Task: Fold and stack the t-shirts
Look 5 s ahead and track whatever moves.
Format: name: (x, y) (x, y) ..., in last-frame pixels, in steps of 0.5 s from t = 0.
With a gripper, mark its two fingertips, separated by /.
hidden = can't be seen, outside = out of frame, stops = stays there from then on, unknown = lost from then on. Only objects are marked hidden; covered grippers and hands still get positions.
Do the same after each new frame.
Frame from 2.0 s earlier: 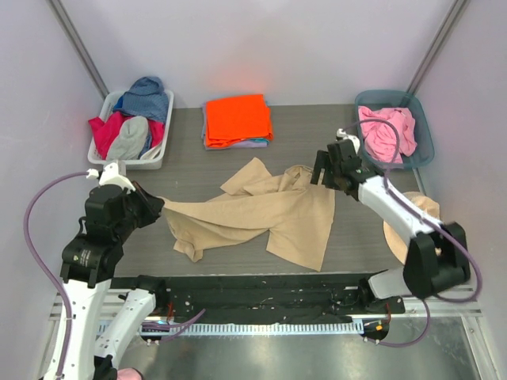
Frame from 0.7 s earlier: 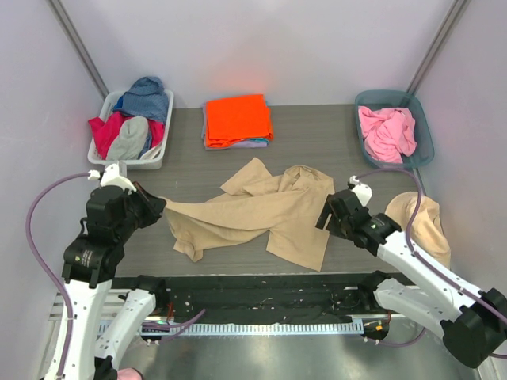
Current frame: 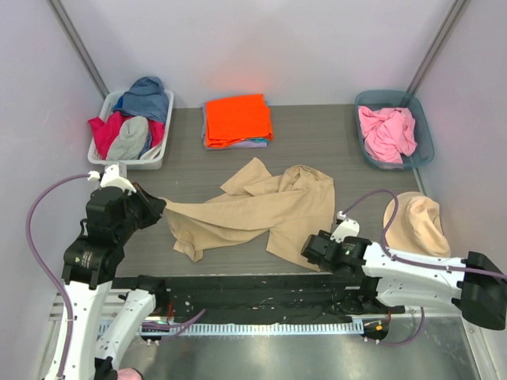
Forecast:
tan t-shirt: (264, 212) (264, 212) (264, 212) (264, 212) (250, 210) (232, 207) (221, 213) (259, 192) (263, 134) (275, 100) (281, 137)
robot's left gripper: (164, 201)/(164, 201) (164, 202)/(164, 202) (163, 203)/(164, 203) (164, 204)/(164, 203) (164, 193)/(164, 193) (145, 180)/(145, 180) (148, 186)/(149, 185) (181, 151)/(181, 151) (187, 59)/(187, 59) (154, 52)/(154, 52) (142, 85)/(142, 85)
robot's right gripper: (314, 257)/(333, 264) (314, 260)/(328, 265) (306, 261)/(320, 266) (311, 264)/(311, 264) (293, 210)/(294, 210) (299, 178)/(300, 178) (257, 198)/(257, 197) (354, 124)/(354, 124) (354, 60)/(354, 60) (421, 25)/(421, 25) (422, 46)/(422, 46)

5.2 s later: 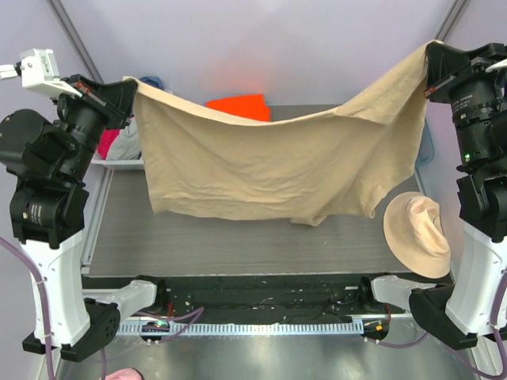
tan t-shirt: (282, 156) (285, 150) (285, 145) (284, 141) (284, 136) (282, 148) (280, 161) (277, 172) (275, 175) (274, 178) (273, 182)
robot's left gripper: (137, 79)/(137, 79) (160, 65)/(161, 64) (111, 99)/(111, 99) (134, 95)/(134, 94) (178, 51)/(179, 51) (151, 100)/(152, 100) (187, 200)/(187, 200) (178, 216)/(179, 216) (170, 221)/(171, 221) (165, 218)/(166, 217) (166, 221)/(166, 221)
robot's right gripper: (432, 42)/(433, 42) (409, 27)/(410, 27) (484, 61)/(485, 61) (441, 70)/(441, 70) (383, 26)/(383, 27) (410, 82)/(411, 82) (337, 207)/(337, 207) (338, 219)/(339, 219) (344, 228)/(344, 228) (341, 234)/(349, 239) (340, 226)/(360, 238)

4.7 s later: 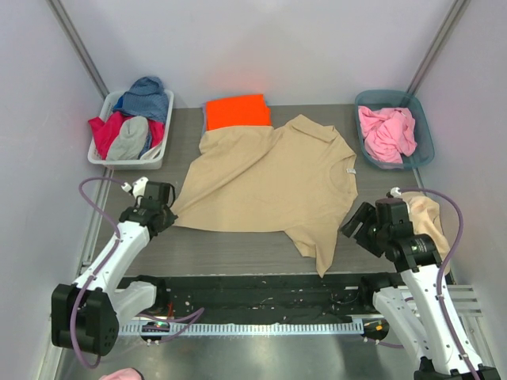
robot's right gripper: (341, 230)/(360, 242) (340, 226)/(359, 237) (331, 238)/(349, 249) (317, 254)/(329, 259) (313, 263)/(328, 269) (311, 271)/(326, 276) (315, 272)/(323, 275) (319, 269)/(320, 269) (332, 246)/(333, 247) (345, 243)/(346, 243) (349, 235)/(350, 236)

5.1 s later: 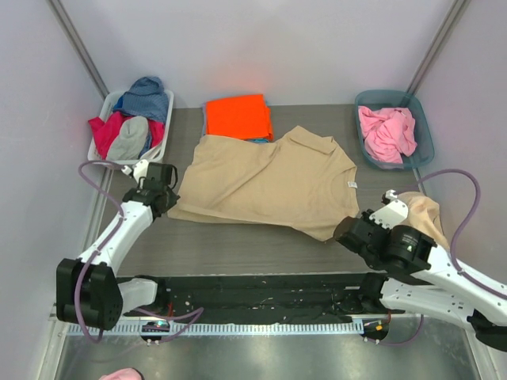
tan t-shirt: (270, 184) (270, 184) (270, 182) (270, 181) (270, 181) (270, 180) (270, 180) (270, 180) (270, 180) (265, 180) (260, 181)
robot's left gripper: (168, 202)/(168, 202) (170, 198)/(170, 197) (175, 197)/(176, 196) (180, 186)/(180, 186) (182, 185)/(182, 185) (181, 182)/(181, 182) (164, 179)/(186, 164) (189, 199)/(212, 189) (199, 188)/(223, 183) (190, 189)/(212, 181) (183, 192)/(204, 182)
robot's right gripper: (348, 231)/(349, 232) (336, 220)/(337, 221) (346, 208)/(347, 209) (349, 202)/(350, 202) (353, 195)/(354, 195) (352, 194)/(353, 194) (353, 180)/(375, 191) (350, 190)/(372, 202) (348, 194)/(371, 206) (348, 194)/(370, 205) (343, 200)/(366, 211)

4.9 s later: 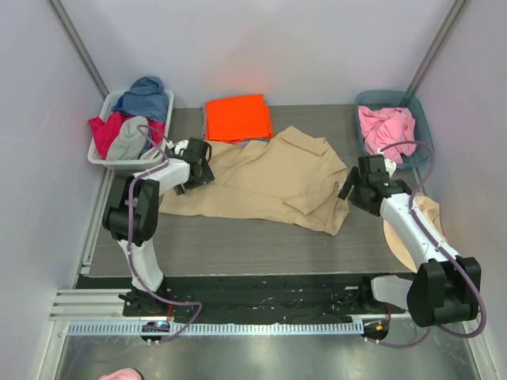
robot's right gripper: (345, 198)/(367, 208) (328, 216)/(350, 226) (326, 227)/(340, 232) (325, 229)/(339, 233) (321, 229)/(335, 232) (328, 230)/(331, 230) (337, 220)/(342, 221) (343, 226)/(344, 226) (330, 223)/(344, 226) (318, 225)/(331, 235) (317, 226)/(325, 238)

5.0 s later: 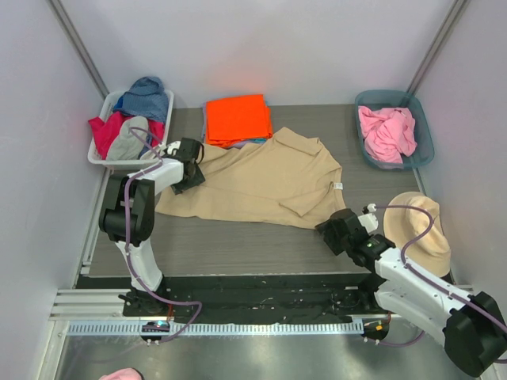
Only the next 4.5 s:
robot's left gripper: (181, 192)/(196, 184) (181, 192)/(196, 184) (181, 191)/(195, 185) (181, 191)/(195, 185) (181, 191)/(195, 185) (180, 191)/(196, 184) (175, 188)/(197, 176) (178, 201)/(201, 191) stops
robot's right gripper: (317, 227)/(326, 239) (317, 219)/(322, 230) (330, 224)/(334, 232) (336, 225)/(340, 233) (344, 226)/(348, 234) (351, 209)/(357, 219) (330, 198)/(341, 206) (309, 210)/(321, 214) (304, 210)/(315, 213) (303, 211)/(310, 214)

